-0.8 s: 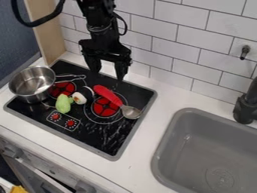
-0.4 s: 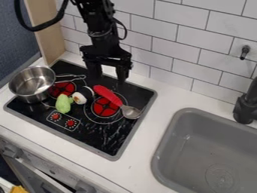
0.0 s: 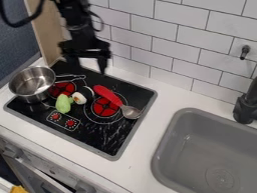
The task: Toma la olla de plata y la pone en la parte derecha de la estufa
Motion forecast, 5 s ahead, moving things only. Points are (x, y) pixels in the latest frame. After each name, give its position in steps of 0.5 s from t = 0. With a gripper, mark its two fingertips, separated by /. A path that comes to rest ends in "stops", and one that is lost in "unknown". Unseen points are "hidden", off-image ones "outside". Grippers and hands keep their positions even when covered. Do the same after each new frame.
silver pot: (33, 84) (33, 84) (33, 84) (33, 84) (33, 85) (41, 85) (54, 85) (70, 92) (98, 124) (101, 134) (102, 135)
black robot gripper: (76, 72)/(103, 75) (62, 75)/(88, 74) (48, 78)/(74, 73) (45, 81)/(64, 75) (49, 82)/(58, 79) (60, 82)/(64, 80) (74, 80)/(79, 79) (91, 88)/(97, 87) (118, 129)/(126, 131) (120, 140)/(128, 142) (117, 141)/(133, 145)

